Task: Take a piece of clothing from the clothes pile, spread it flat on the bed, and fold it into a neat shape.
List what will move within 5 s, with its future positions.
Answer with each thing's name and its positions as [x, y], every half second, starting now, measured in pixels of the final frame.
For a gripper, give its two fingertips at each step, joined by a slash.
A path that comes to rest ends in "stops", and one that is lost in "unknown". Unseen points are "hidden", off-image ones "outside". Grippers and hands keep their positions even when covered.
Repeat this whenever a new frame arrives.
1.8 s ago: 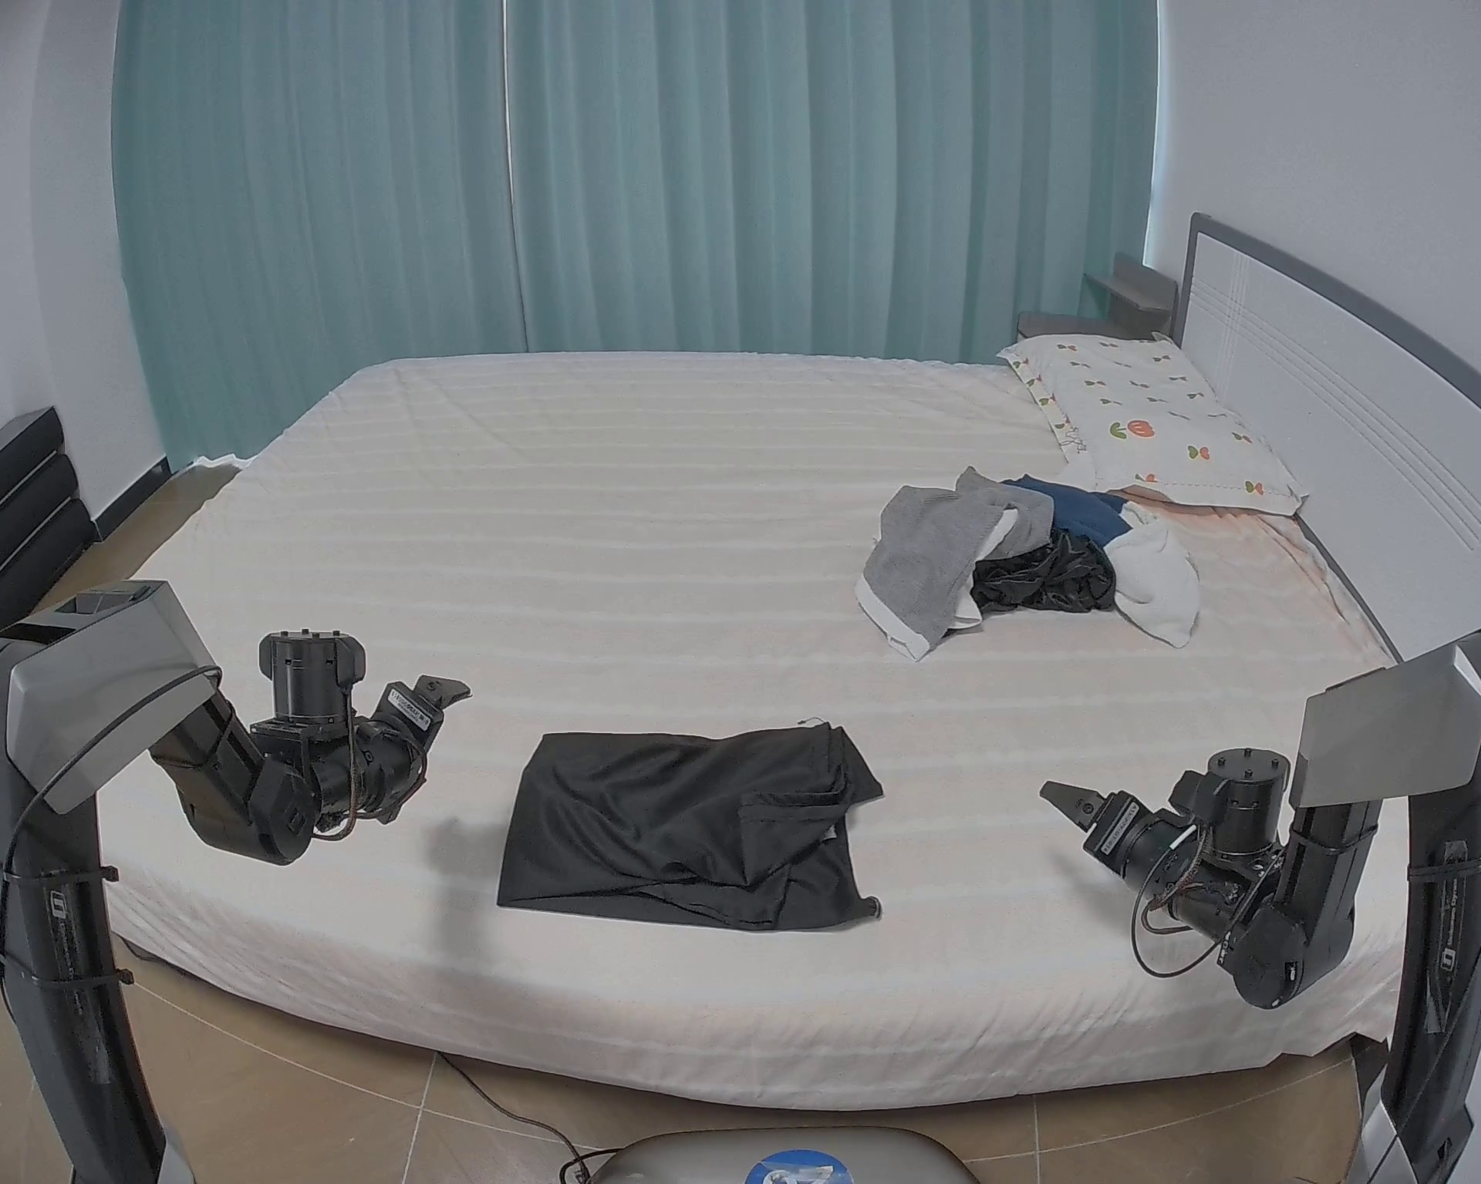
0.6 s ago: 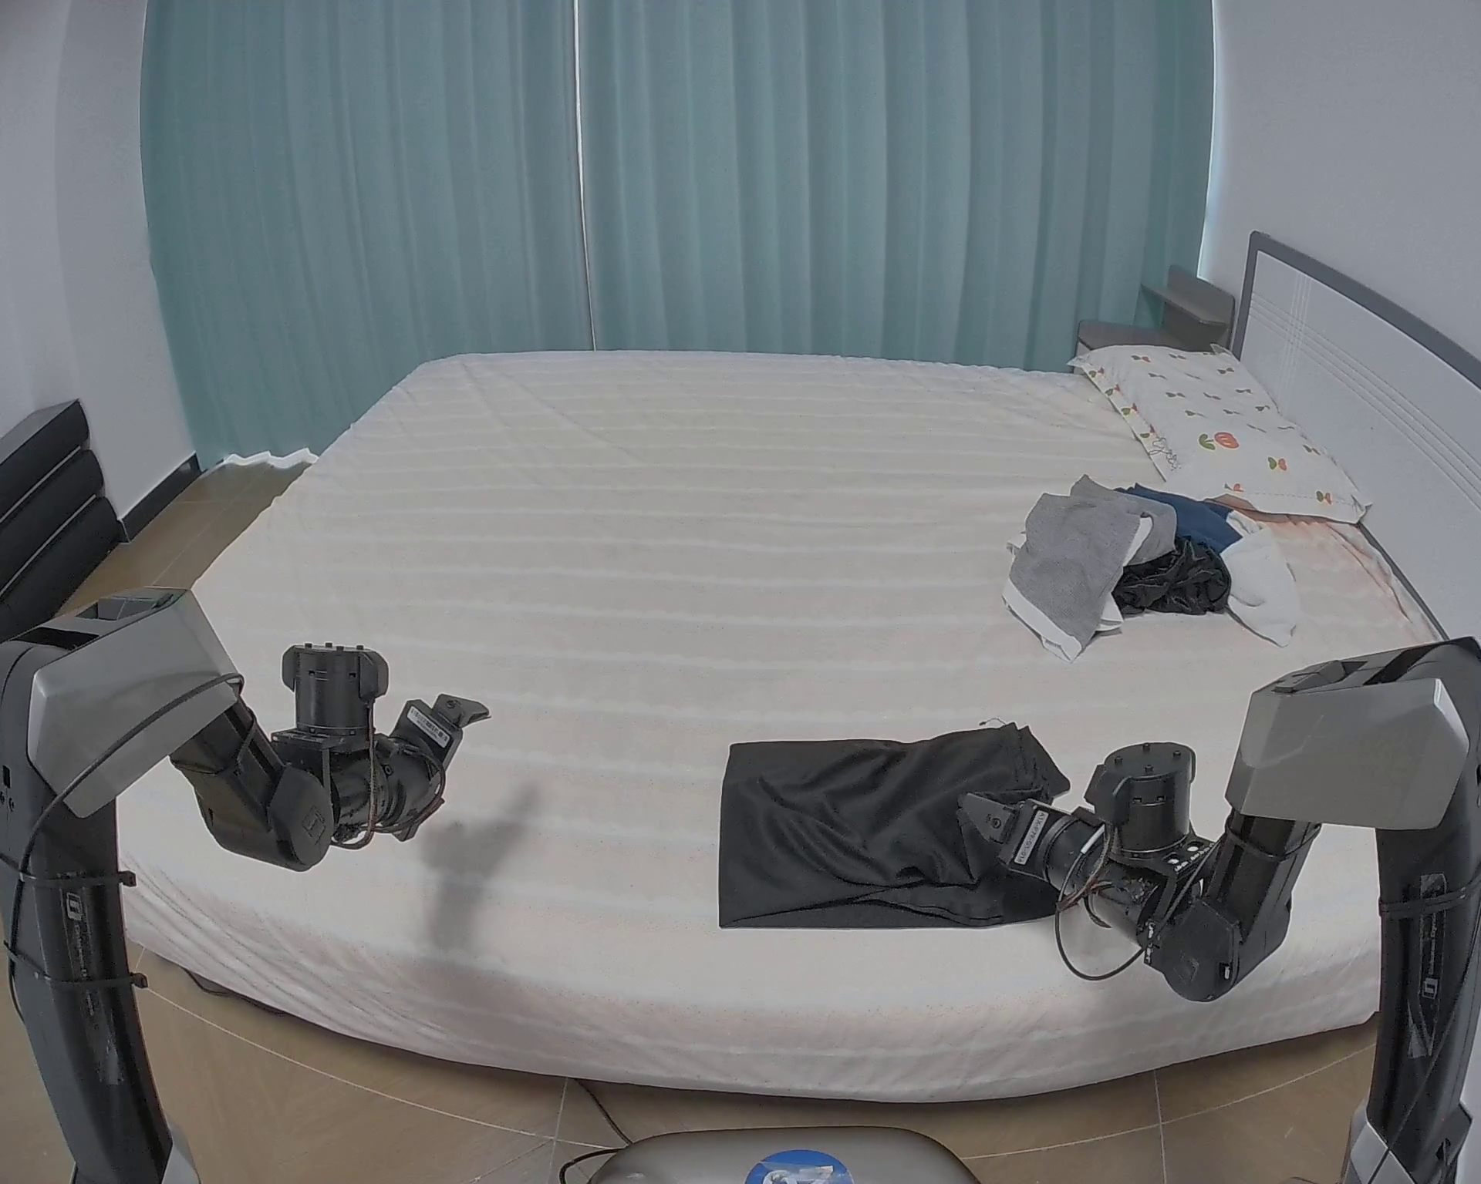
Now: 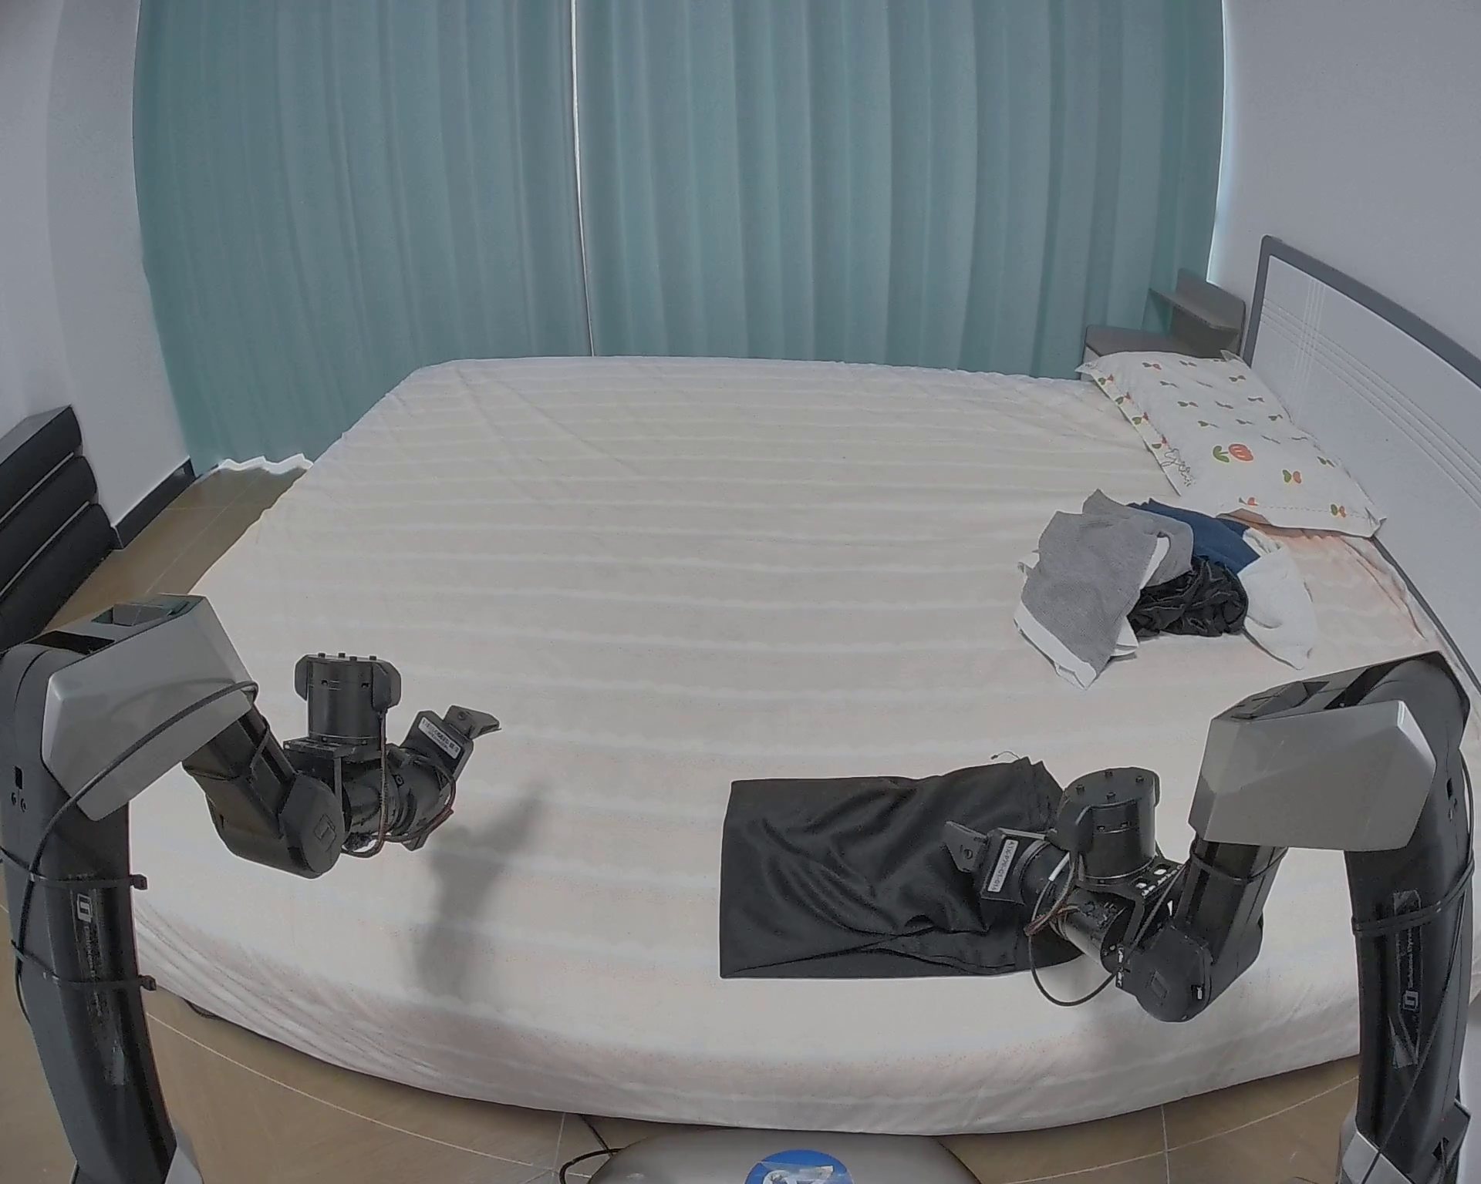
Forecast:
black folded shorts: [905, 874] [905, 874] [905, 874] [909, 876] [909, 876] [913, 900] [915, 912] stops
robot's right gripper: [956, 819]/[1047, 835] [1024, 850]/[1030, 850] [1070, 894]/[1075, 894] [1090, 933]/[1095, 933] [1066, 870]/[1148, 879] [1040, 778]/[1100, 824] [1035, 773]/[1090, 819] [1051, 800]/[1062, 809] [1085, 799]/[1088, 802] [1094, 793]/[1097, 796] [1085, 779]/[1109, 803]

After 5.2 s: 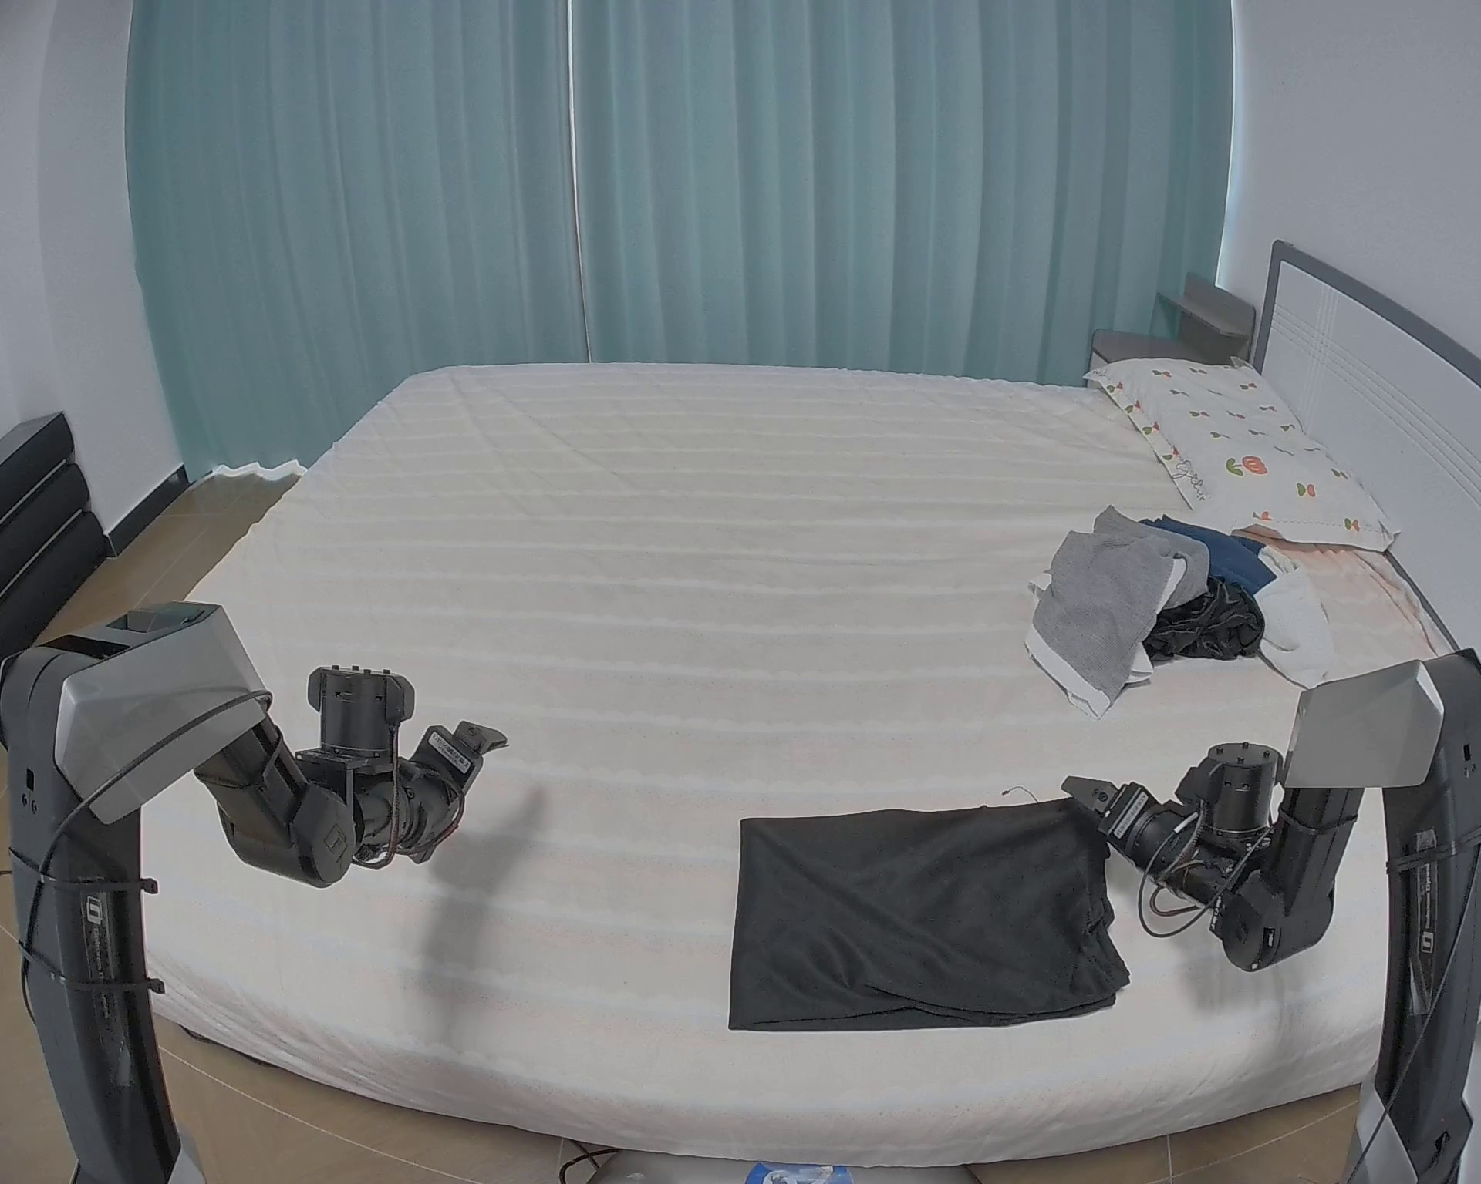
black folded shorts: [923, 918] [919, 872] [909, 830] [912, 828] [917, 829] [921, 836] [924, 857] [927, 891] stops
robot's right gripper: [1073, 776]/[1123, 825] [1077, 836]/[1128, 875] [1058, 848]/[1105, 879] [1094, 881]/[1098, 883] [1111, 883]/[1114, 885] [1091, 857]/[1138, 883] [1086, 777]/[1129, 827] [1061, 742]/[1104, 793] [1055, 754]/[1095, 800] [1090, 765]/[1092, 768] [1102, 753]/[1104, 756]

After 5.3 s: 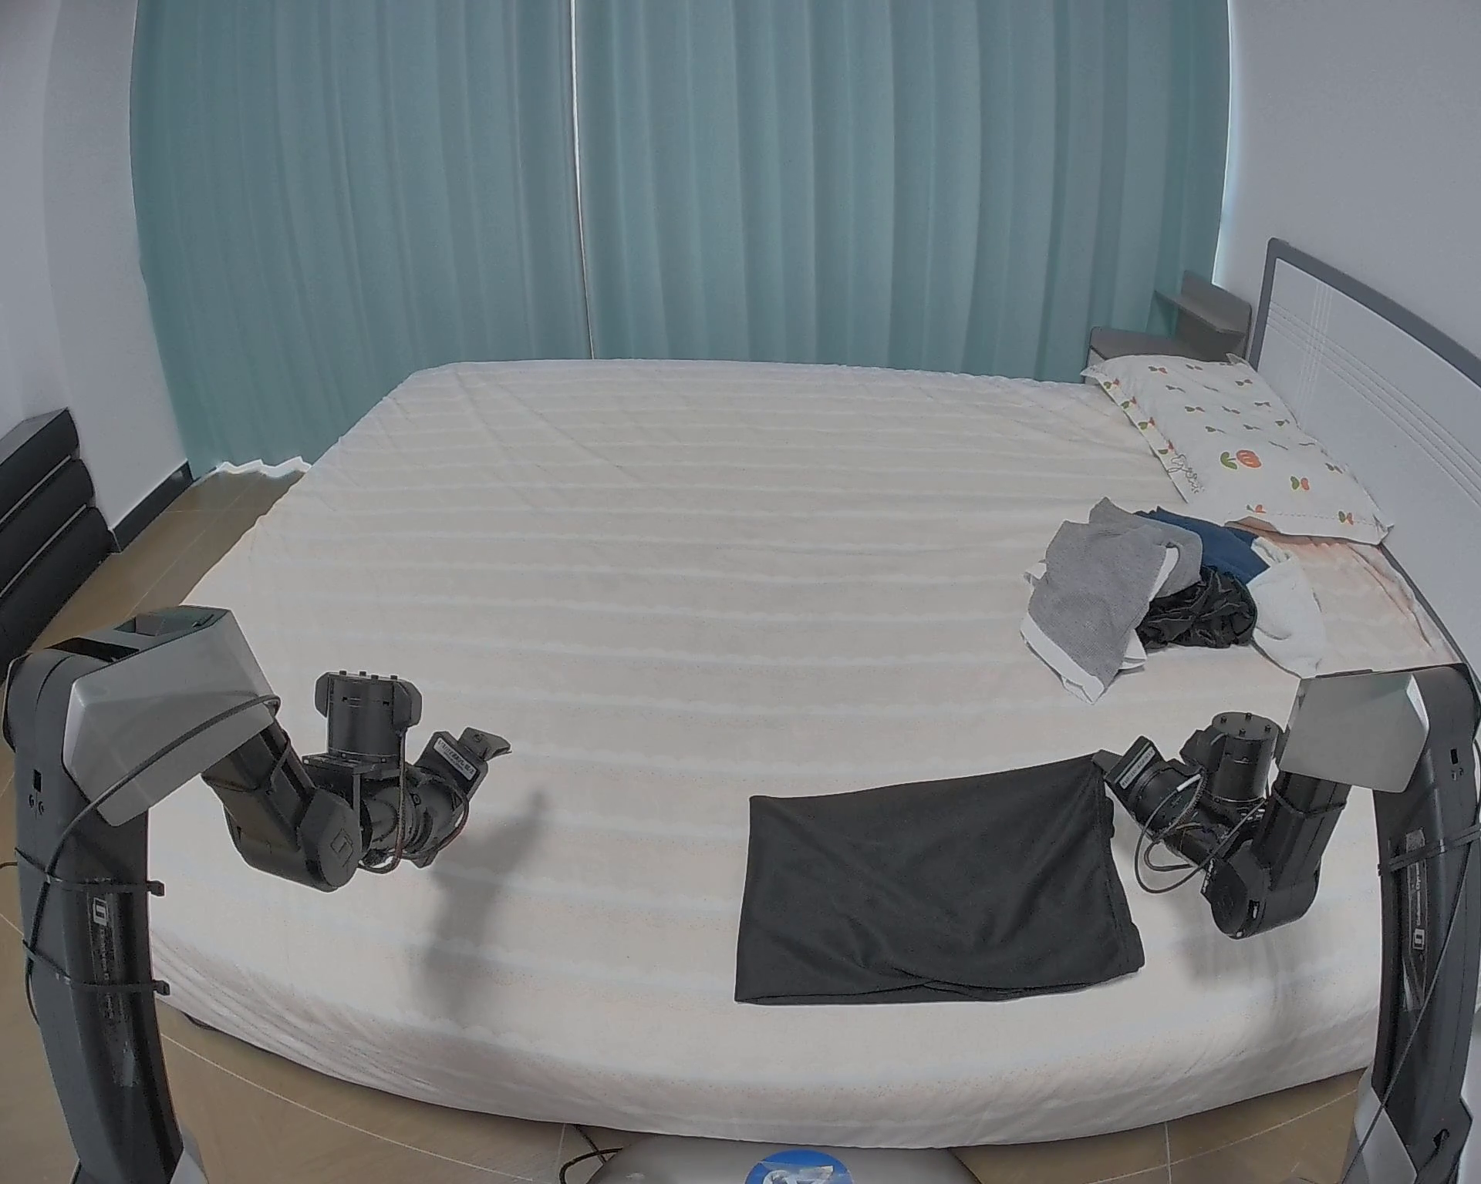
black folded shorts: [937, 888] [939, 889] [940, 890] [940, 890] [940, 890] [940, 890] [941, 890] [942, 890] [936, 868] [926, 859] [851, 864]
robot's left gripper: [456, 824]/[505, 747] [456, 823]/[505, 746] [457, 823]/[506, 746] [455, 823]/[505, 746] [455, 824]/[506, 747] [456, 823]/[506, 746] [456, 824]/[506, 746] [456, 824]/[506, 747] [457, 823]/[507, 746] [476, 818]/[527, 741] [506, 824]/[562, 748]
robot's right gripper: [1105, 750]/[1107, 752] [1108, 748]/[1111, 751] [1107, 755]/[1109, 759] [1102, 757]/[1144, 812] [1094, 869]/[1147, 897] [1115, 925]/[1127, 928] [1127, 934]/[1130, 935] [1106, 902]/[1162, 919] [1144, 777]/[1173, 839] stops

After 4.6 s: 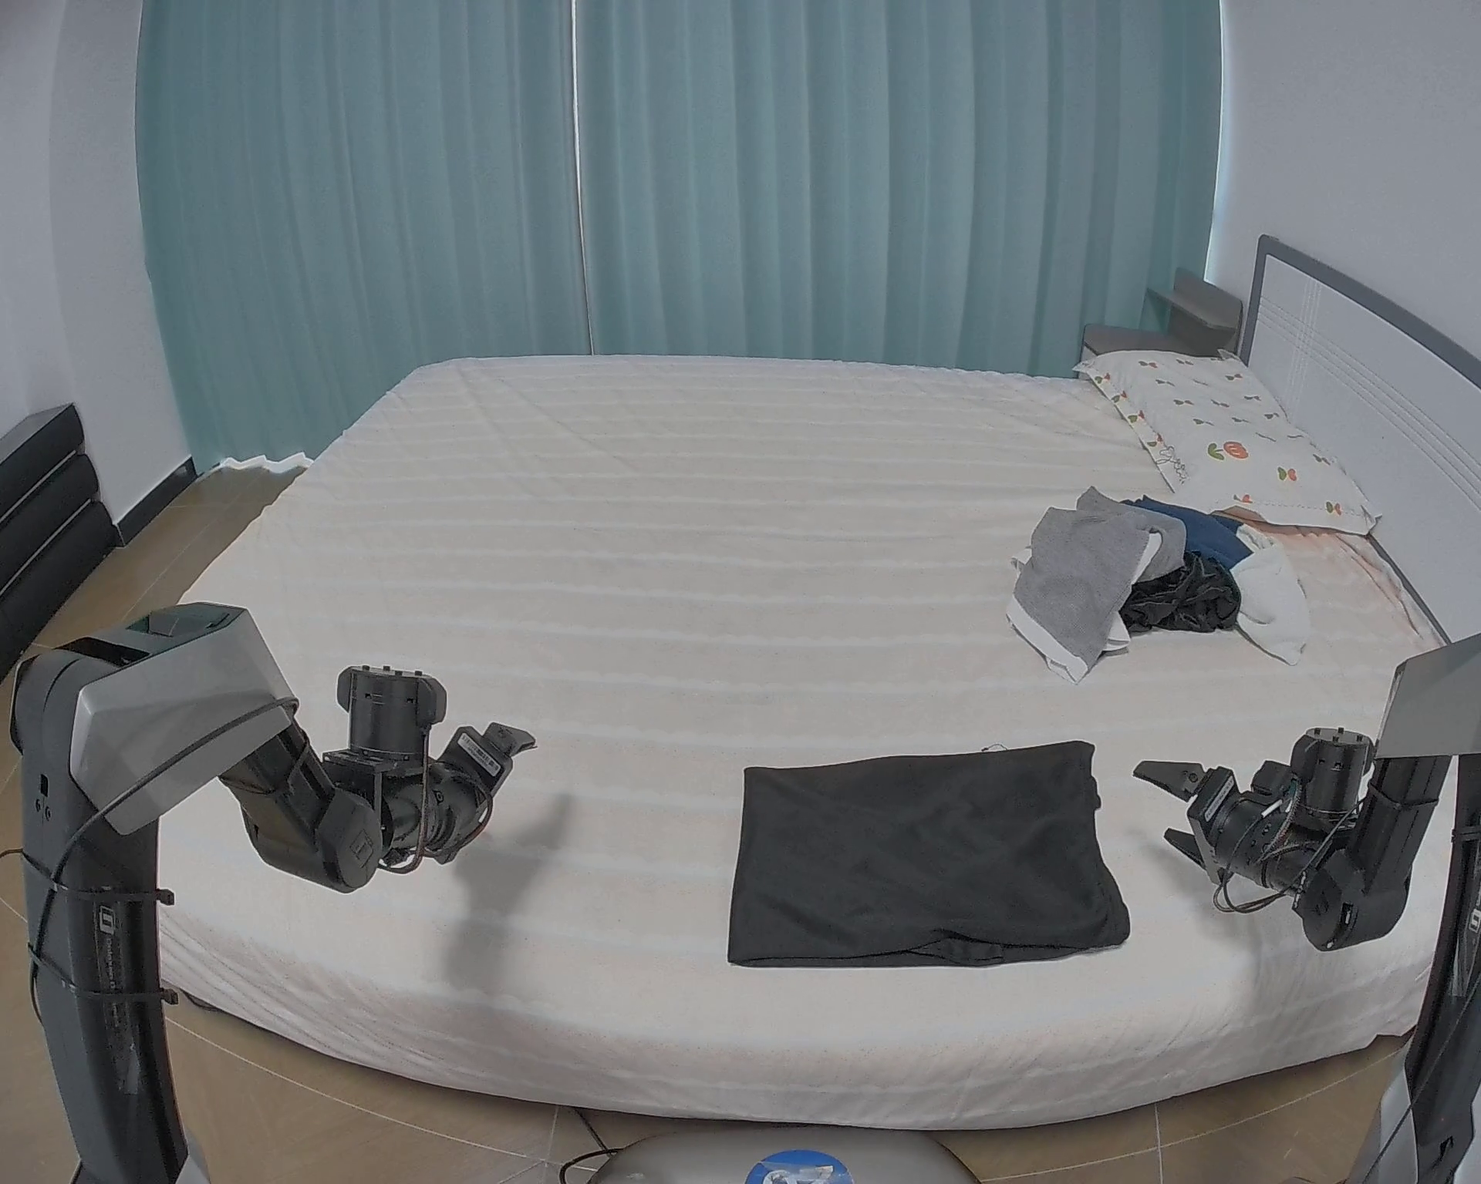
black folded shorts: [923, 858] [833, 865] [757, 876] stops
robot's left gripper: [480, 819]/[533, 742] [512, 826]/[569, 750] [528, 837]/[598, 775] [539, 873]/[618, 823] [549, 872]/[628, 823] [580, 851]/[585, 848] [575, 852]/[580, 849] stops

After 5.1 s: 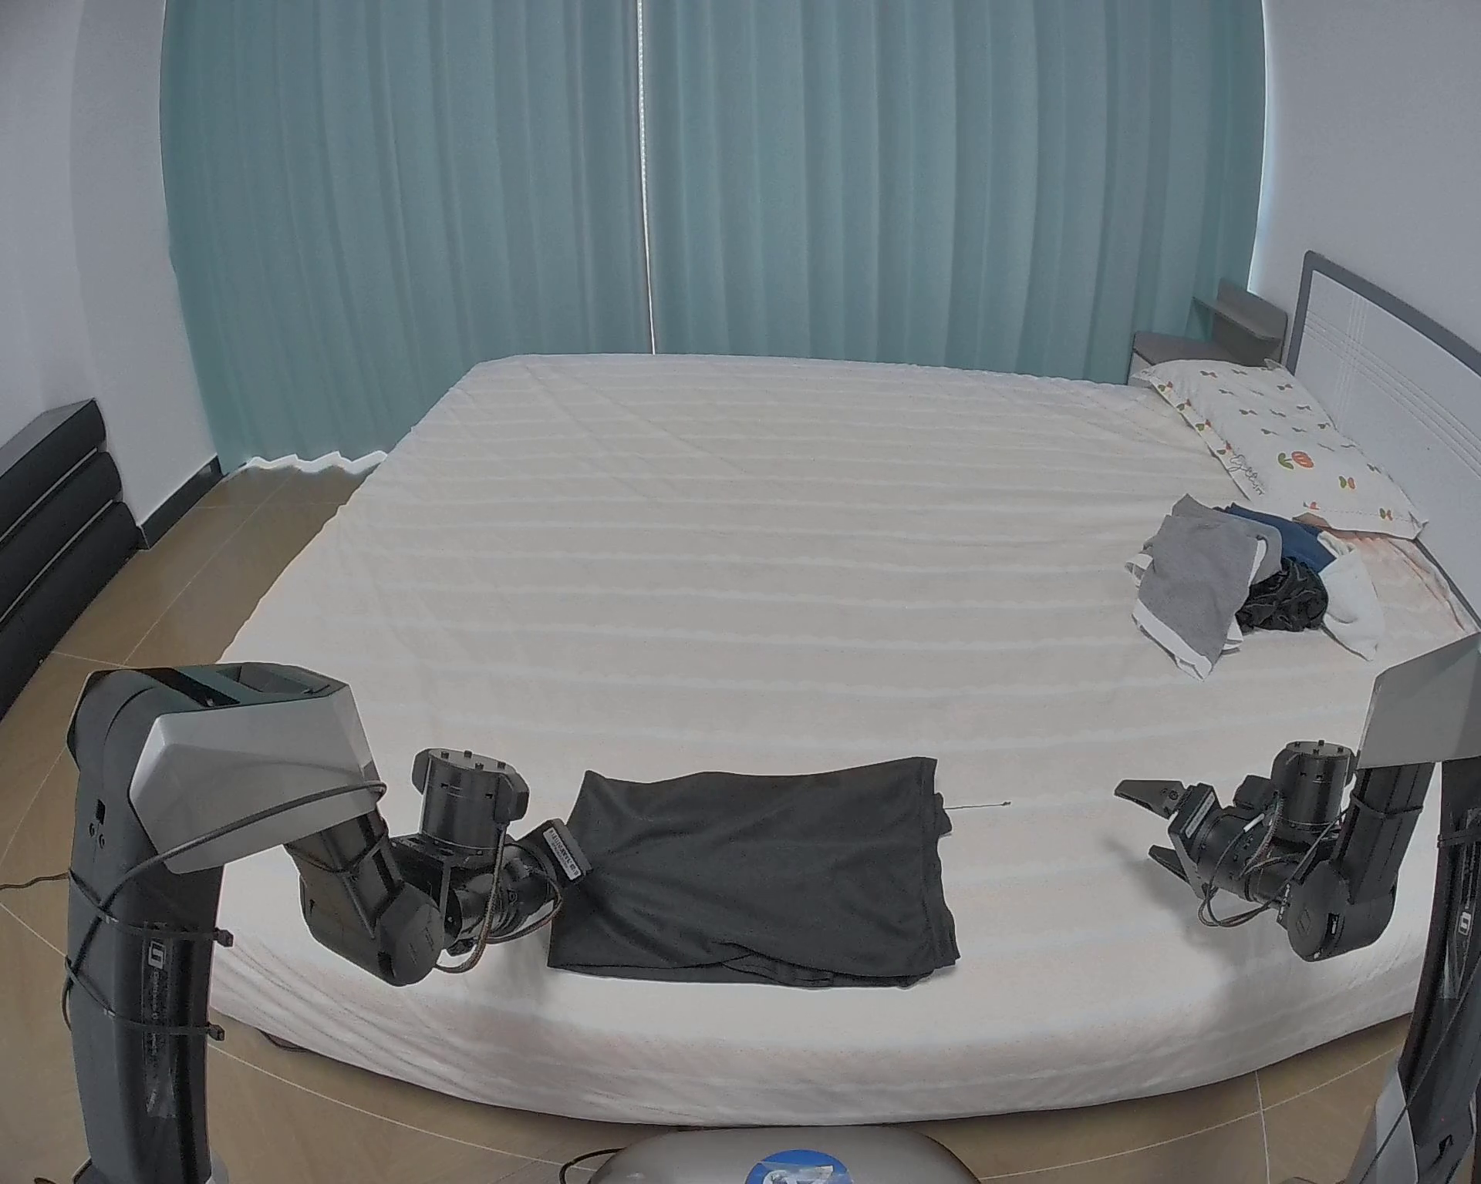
robot's left gripper: [566, 860]/[571, 857] [537, 879]/[599, 838] [495, 846]/[564, 782] [422, 750]/[496, 682] [260, 649]/[351, 588] [78, 676]/[173, 651] outside/[18, 849] outside/[8, 905] [1, 959]/[98, 987] [83, 993]/[191, 1057] [79, 989]/[185, 1052]
robot's right gripper: [1126, 782]/[1158, 843] [1127, 782]/[1159, 843] [1134, 759]/[1166, 817] [1152, 714]/[1201, 757] [1254, 646]/[1308, 679] [1375, 797]/[1424, 777] [1406, 997]/outside [1399, 988]/outside [1415, 970]/outside [1388, 1002]/[1474, 924] [1384, 1003]/[1463, 945]

